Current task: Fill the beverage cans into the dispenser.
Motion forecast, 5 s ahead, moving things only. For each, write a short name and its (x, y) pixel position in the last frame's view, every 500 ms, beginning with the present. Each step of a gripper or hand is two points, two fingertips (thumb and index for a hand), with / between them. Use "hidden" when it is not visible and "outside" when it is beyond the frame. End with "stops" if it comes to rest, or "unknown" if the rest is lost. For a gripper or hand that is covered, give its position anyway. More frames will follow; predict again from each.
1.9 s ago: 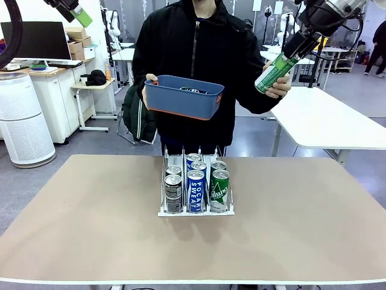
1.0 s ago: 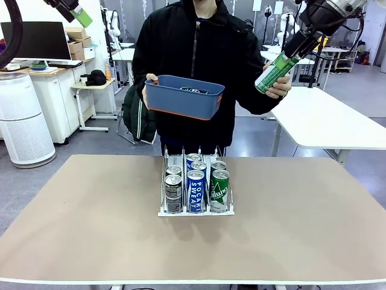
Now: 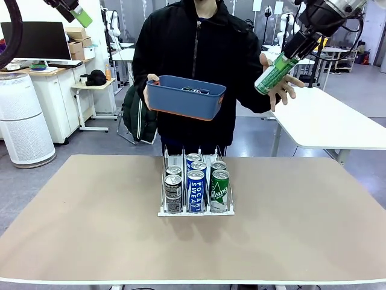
green soda can: (274, 74) (274, 74) (274, 74) (274, 74) (275, 75) (291, 91) (309, 118) (319, 152) (313, 166) (304, 165) (277, 173)
blue plastic bin with orange base: (186, 98) (184, 96) (188, 96) (191, 92) stops
hand on the left: (158, 80)/(150, 109) (156, 79)/(148, 108) (159, 79)/(153, 108) (163, 76)/(158, 106) (165, 76)/(159, 105) (163, 76)/(159, 106) stops
hand on the right: (262, 55)/(303, 85) (266, 55)/(300, 85) (263, 57)/(293, 87) (226, 79)/(224, 107) stops
robot's right gripper: (282, 71)/(276, 70) (282, 71)/(276, 71) (282, 71)/(276, 71) (282, 71)/(276, 71) (282, 72)/(276, 71) (298, 86)/(290, 85) (320, 113)/(310, 113) (330, 150)/(324, 154) (323, 160)/(319, 166) (315, 158)/(308, 164) (284, 167)/(275, 175)

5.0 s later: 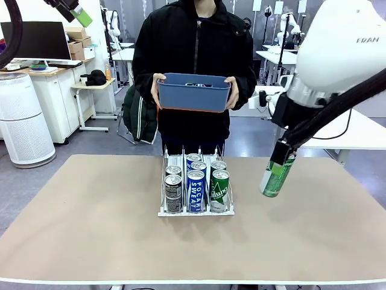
green soda can: (277, 173) (257, 181) (242, 184) (234, 186) (228, 186) (222, 184) (221, 183) (221, 185) (220, 191) stops
green soda can: (220, 191) (220, 191) (220, 191) (220, 191) (219, 187) (217, 181) stops
green soda can: (218, 181) (218, 181) (218, 181) (218, 181) (217, 178) (217, 174) stops
robot's right gripper: (284, 167)/(275, 175) (260, 175)/(253, 185) (243, 178)/(236, 189) (234, 181)/(227, 192) (234, 182)/(227, 193) (225, 181)/(218, 191) (223, 177)/(216, 187) (223, 183)/(215, 193) (223, 185)/(214, 196) (224, 172)/(211, 186) (226, 159)/(212, 172)

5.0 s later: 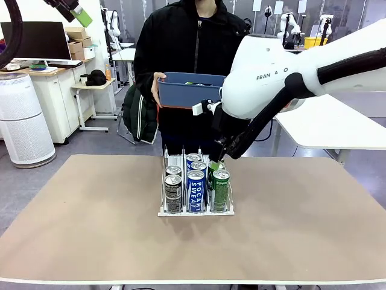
robot's right gripper: (226, 159)/(212, 172) (227, 157)/(213, 170) (227, 157)/(213, 171) (228, 152)/(213, 165) (248, 96)/(234, 105) (270, 46)/(261, 49) (304, 8)/(296, 6) (304, 9)/(296, 7) (321, 8)/(312, 5) stops

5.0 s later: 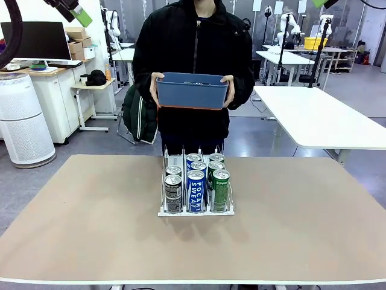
black patterned can: (195, 91) hidden hidden (193, 91) (159, 37) (145, 47) (132, 57) (121, 65) (119, 63) (117, 62) (114, 63)
hand on the left: (163, 76)/(159, 106) (165, 73)/(150, 101) (185, 83)/(192, 82) (188, 86)/(194, 86) (168, 41)/(160, 43) (157, 51)/(145, 55) (146, 60)/(129, 66) (137, 67)/(117, 75) (136, 66)/(115, 73) (134, 65)/(113, 72) (132, 66)/(109, 72)
robot's left gripper: (88, 25)/(74, 19) (88, 25)/(74, 19) (88, 25)/(74, 19) (88, 25)/(74, 19) (88, 25)/(74, 19) (88, 25)/(74, 19) (88, 25)/(74, 19) (88, 25)/(74, 19) (89, 24)/(75, 19) (98, 34)/(85, 24) (104, 40)/(92, 30)

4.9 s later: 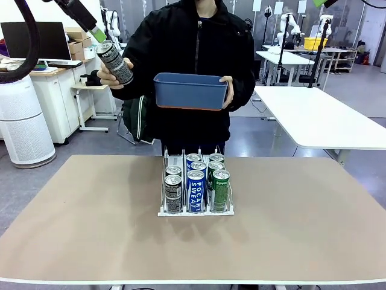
robot's left gripper: (103, 40)/(91, 29) (108, 43)/(96, 32) (111, 49)/(100, 38) (111, 55)/(101, 45) (112, 62)/(102, 52) (113, 63)/(103, 54) (115, 65)/(105, 56) (115, 65)/(112, 63) (114, 66)/(112, 64) (116, 68)/(109, 63) (116, 68)/(110, 63)

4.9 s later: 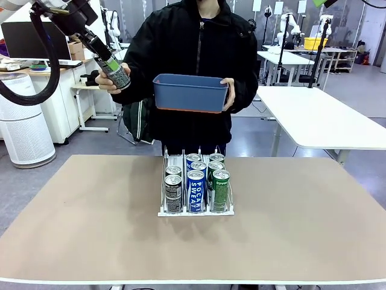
black patterned can: (113, 69) (113, 69) (113, 69) (113, 69) (112, 69) (112, 69) (112, 69) (118, 75) (126, 93) (133, 114) (139, 132)
blue plastic bin with orange base: (190, 93) (190, 93) (190, 92) (189, 92) (189, 90) (191, 88) (191, 86) (191, 85) stops
hand on the left: (129, 72)/(107, 77) (129, 72)/(107, 77) (129, 72)/(107, 77) (133, 63)/(92, 75) (131, 61)/(91, 77) (129, 61)/(96, 79) (149, 69)/(145, 92) (155, 70)/(157, 95) (156, 70)/(158, 96) stops
hand on the right: (221, 82)/(224, 109) (221, 82)/(224, 109) (221, 82)/(224, 109) (219, 81)/(223, 108) (219, 79)/(223, 106) (220, 76)/(224, 102) (220, 74)/(224, 101) stops
robot's left gripper: (116, 68)/(110, 63) (116, 68)/(110, 63) (116, 68)/(110, 63) (116, 69)/(110, 63) (116, 69)/(110, 64) (116, 69)/(110, 64) (116, 69)/(110, 64) (120, 72)/(114, 66) (135, 102)/(130, 95) (138, 134)/(140, 125) (139, 134)/(140, 126)

